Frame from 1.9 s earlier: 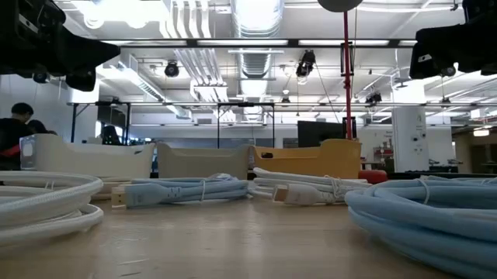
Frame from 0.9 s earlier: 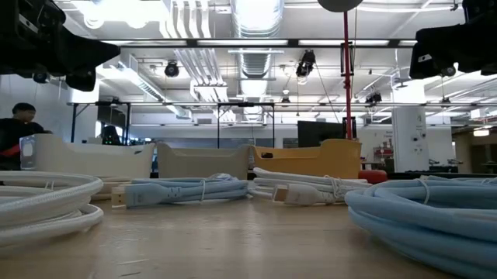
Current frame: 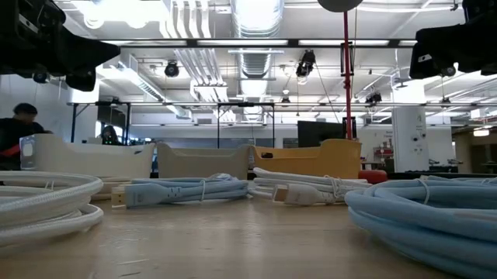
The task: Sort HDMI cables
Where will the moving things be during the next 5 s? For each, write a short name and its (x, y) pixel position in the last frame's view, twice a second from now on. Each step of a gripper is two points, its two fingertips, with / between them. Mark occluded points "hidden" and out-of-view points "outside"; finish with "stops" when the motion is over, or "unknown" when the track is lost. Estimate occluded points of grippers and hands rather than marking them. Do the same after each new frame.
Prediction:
robot's left gripper: (117, 56)/(117, 56) (117, 56)/(117, 56) (117, 56)/(117, 56) (117, 56)/(117, 56) (117, 56)/(117, 56) (117, 56)/(117, 56) (117, 56)/(117, 56) (117, 56)/(117, 56) (124, 72)/(123, 71) (135, 68)/(133, 62) (125, 124)/(120, 123)
robot's right gripper: (418, 37)/(418, 37) (418, 37)/(418, 37) (418, 37)/(418, 37) (418, 37)/(418, 37) (418, 37)/(418, 37) (418, 37)/(418, 37) (418, 37)/(418, 37) (418, 29)/(418, 29) (415, 17)/(415, 17) (401, 26)/(398, 28) (398, 27)/(392, 33)

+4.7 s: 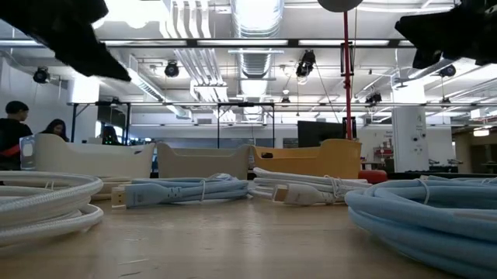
beige coiled HDMI cable: (101, 188) (101, 188) (102, 188) (132, 185) (146, 142) (139, 114) (105, 127) (95, 142) (93, 147) stops
light blue coiled HDMI cable: (185, 191) (185, 191) (185, 191) (236, 187) (267, 184) stops
white coiled HDMI cable: (312, 188) (312, 188) (312, 188) (346, 186) (370, 186) stops
robot's left gripper: (130, 85)/(128, 81) (124, 143)/(118, 142) (123, 182)/(112, 187) (137, 176)/(136, 176) (162, 122)/(162, 123) (136, 90)/(137, 92) (90, 108)/(93, 111) (76, 126)/(80, 130) (88, 112)/(95, 119) (105, 113)/(104, 115) outside
robot's right gripper: (398, 23)/(395, 26) (396, 33)/(387, 41) (391, 40)/(382, 49) (390, 41)/(382, 50) (386, 57)/(378, 64) (385, 63)/(376, 71) stops

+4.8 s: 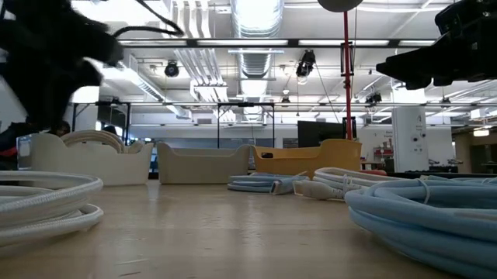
beige coiled HDMI cable: hidden hidden hidden hidden (19, 190) (19, 190) (21, 184) (59, 119) (110, 84) (106, 116) (91, 137)
white braided coiled HDMI cable: (43, 208) (43, 208) (57, 211) (85, 216) (113, 222) stops
robot's left gripper: (54, 125)/(42, 124) outside outside outside (25, 173)/(25, 173) (8, 173)/outside outside (57, 124)/(56, 125) (127, 48)/(128, 50) (97, 98)/(98, 101) (72, 123)/(75, 127)

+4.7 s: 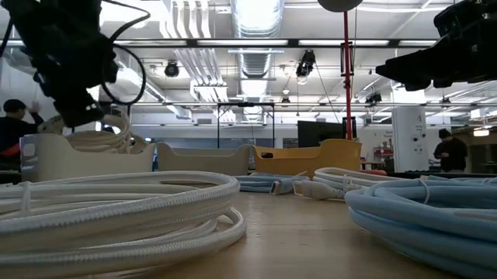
beige coiled HDMI cable: (92, 135) (91, 138) (91, 141) (92, 146) stops
light blue coiled HDMI cable: (267, 184) (267, 184) (267, 184) (267, 184) (267, 184) (267, 184) (267, 184) (267, 184) (267, 184) (268, 184) (258, 166)
robot's left gripper: (82, 114)/(83, 116) (72, 120)/(77, 128) (95, 102)/(103, 114) (84, 107)/(93, 119) (110, 91)/(118, 100) (181, 98)/(184, 99) (204, 111)/(206, 105) (224, 118)/(226, 115) (234, 141)/(235, 141) (251, 190)/(249, 197) (246, 180)/(246, 180)
robot's right gripper: (384, 66)/(376, 71) (384, 66)/(376, 71) (384, 66)/(376, 71) (384, 66)/(376, 71) (384, 66)/(376, 71) (384, 66)/(376, 71) (384, 65)/(375, 70) (380, 55)/(372, 64) (358, 75)/(352, 84) (341, 116)/(337, 121) (331, 139)/(328, 140)

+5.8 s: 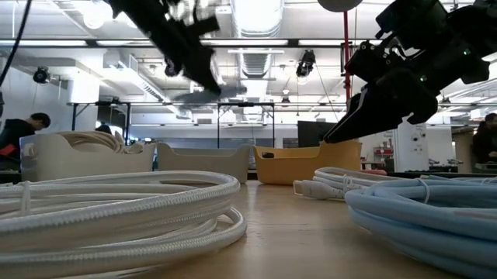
light blue coiled HDMI cable: (210, 96) (202, 151) (202, 153) stops
light blue coiled HDMI cable: (433, 223) (433, 223) (433, 223) (433, 223) (433, 223) (433, 223) (430, 203) (326, 119) (281, 118) (272, 121) (273, 126)
robot's left gripper: (215, 92)/(216, 92) (213, 155)/(213, 155) (215, 146)/(220, 150) (217, 105)/(223, 107) (198, 118)/(203, 121) (185, 136)/(190, 139) (187, 141)/(193, 144) (207, 131)/(213, 130) (234, 92)/(236, 80) (241, 91)/(244, 79) (244, 99)/(247, 89)
robot's right gripper: (328, 142)/(324, 142) (328, 141)/(324, 141) (328, 142)/(324, 142) (329, 129)/(322, 134) (386, 96)/(355, 114) (441, 175)/(393, 180) (400, 200)/(384, 198) (306, 107)/(304, 106) (278, 96)/(278, 94) (272, 98)/(273, 96) (270, 100)/(270, 97)

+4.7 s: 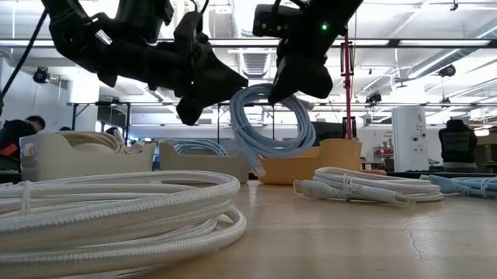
light blue coiled HDMI cable: (272, 123) (275, 128) (277, 131) (228, 105) (213, 104) (201, 133) (202, 149) (203, 155) stops
robot's left gripper: (244, 97)/(247, 85) (244, 100)/(245, 95) (244, 104)/(244, 103) (219, 67)/(220, 66) (206, 47)/(206, 46) (208, 68)/(209, 67) (209, 74)/(210, 73) stops
robot's right gripper: (270, 98)/(270, 95) (270, 100)/(270, 97) (266, 102)/(267, 97) (243, 88)/(244, 87) (231, 95)/(234, 95) (221, 122)/(225, 120) (227, 122)/(235, 118) (270, 100)/(275, 95) (348, 106)/(353, 107) (472, 165)/(483, 168) (495, 179)/outside

